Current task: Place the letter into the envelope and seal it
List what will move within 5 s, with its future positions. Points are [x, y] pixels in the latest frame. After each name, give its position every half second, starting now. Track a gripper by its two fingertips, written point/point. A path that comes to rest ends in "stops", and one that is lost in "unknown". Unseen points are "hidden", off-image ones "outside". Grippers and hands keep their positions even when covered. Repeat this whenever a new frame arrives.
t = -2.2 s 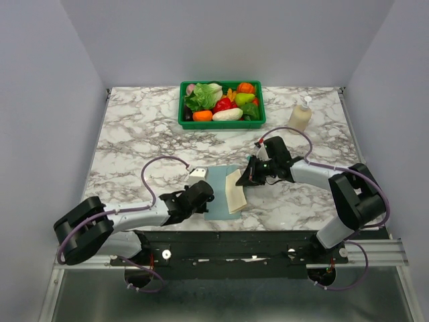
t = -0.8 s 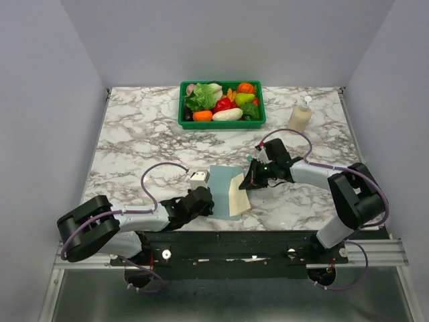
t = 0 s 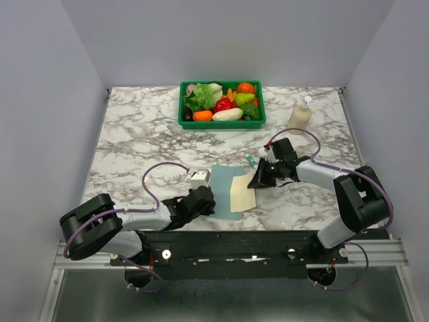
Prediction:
robot's left gripper: [214, 204]/[214, 204] [216, 204]/[216, 204] [219, 206]/[219, 206] [219, 206]/[219, 206] [219, 206]/[219, 206] [219, 207]/[219, 207] stops

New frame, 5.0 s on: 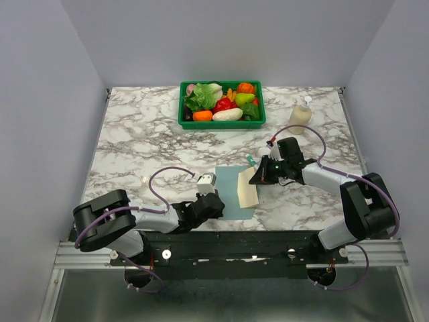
cream folded letter: [247, 188] [249, 190] [251, 193] [248, 193] [243, 194] [239, 195] [238, 195] [237, 195] [235, 194] stops
robot's left gripper: [223, 207]/[223, 207] [223, 207]/[223, 207] [223, 207]/[223, 207] [223, 207]/[223, 207] [227, 209]/[227, 209] [227, 214]/[227, 214] [207, 215]/[214, 215] [204, 211]/[204, 211] [212, 208]/[212, 208] stops
robot's right gripper: [250, 182]/[250, 182] [257, 186]/[257, 186] [254, 187]/[254, 187] [248, 189]/[248, 189] [245, 187]/[245, 187] [239, 189]/[239, 189] [241, 190]/[241, 190] [241, 188]/[241, 188] [238, 188]/[238, 188] [233, 188]/[233, 188] [231, 188]/[233, 188]

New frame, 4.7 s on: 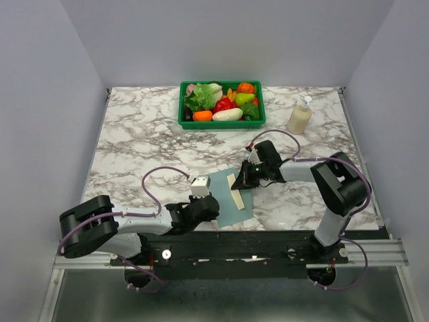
robot's right gripper: [232, 188]/[232, 188] [234, 187]/[238, 187] [241, 180]/[247, 180] [246, 184]/[246, 184] [245, 184]/[245, 184] [242, 185]/[242, 185] [241, 185]/[241, 185] [243, 180]/[250, 179] [236, 182]/[242, 182] [238, 186]/[242, 185] [236, 187]/[239, 187]

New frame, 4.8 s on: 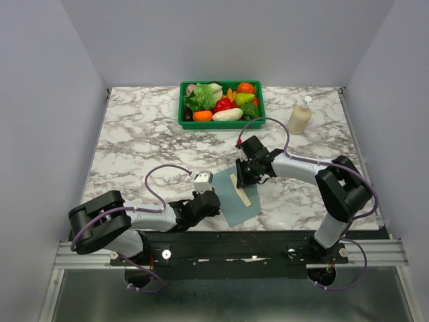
green and white glue stick: hidden hidden [252, 162] [252, 162] [253, 162] [252, 161] [242, 159] [233, 156] [233, 155] [233, 157] [234, 159]
robot's left gripper: [218, 204]/[218, 204] [218, 204]/[218, 204] [204, 208]/[210, 208] [194, 209]/[205, 210] [193, 210]/[203, 210] [193, 210]/[203, 210] [191, 204]/[205, 205] [207, 171]/[227, 176] [221, 170]/[237, 175] [231, 164]/[241, 168] [232, 165]/[241, 168]
robot's right gripper: [237, 187]/[240, 187] [235, 187]/[241, 185] [246, 154]/[255, 154] [248, 159]/[257, 157] [249, 163]/[257, 160] [249, 162]/[254, 160] [247, 157]/[247, 157] [230, 154]/[230, 154] [231, 151]/[231, 151] [231, 156]/[231, 156] [231, 158]/[231, 158]

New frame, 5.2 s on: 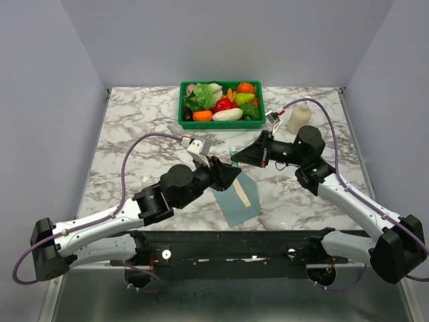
green and white glue stick: [234, 159] [234, 159] [234, 158] [234, 158] [239, 151] [249, 142] [250, 156] [250, 158] [248, 165] [243, 176] [244, 180]
robot's left gripper: [233, 166]/[240, 169] [237, 169]/[242, 171] [235, 167]/[241, 169] [237, 169]/[239, 170] [228, 200]/[230, 202] [184, 179]/[187, 179] [180, 176]/[183, 176] [174, 181]/[188, 179] [161, 148]/[182, 137] [200, 157]/[220, 166] [232, 156]/[246, 169]
robot's right gripper: [232, 158]/[232, 158] [232, 158]/[232, 158] [233, 158]/[233, 158] [233, 155]/[233, 155] [244, 123]/[244, 123] [248, 141]/[248, 141] [249, 155]/[249, 155] [249, 157]/[249, 157] [249, 158]/[249, 158] [242, 172]/[242, 172] [241, 178]/[241, 178]

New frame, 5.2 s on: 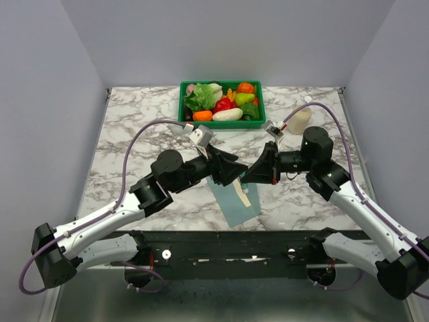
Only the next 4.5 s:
green and white glue stick: [244, 180] [244, 180] [243, 179] [243, 179] [243, 177] [243, 176] [244, 174] [246, 169] stops
robot's left gripper: [238, 157]/[248, 166] [243, 162]/[247, 166] [244, 163]/[246, 165] [244, 163]/[246, 165] [244, 160]/[246, 162] [243, 158]/[245, 159] [236, 155]/[247, 162] [246, 145]/[257, 149] [239, 152]/[250, 154] [243, 152]/[253, 154]
robot's right gripper: [241, 178]/[241, 178] [241, 176]/[241, 176] [241, 176]/[241, 174] [240, 176]/[241, 172] [240, 175]/[241, 171] [240, 172]/[240, 172] [241, 172]/[241, 172] [243, 166]/[243, 166] stops

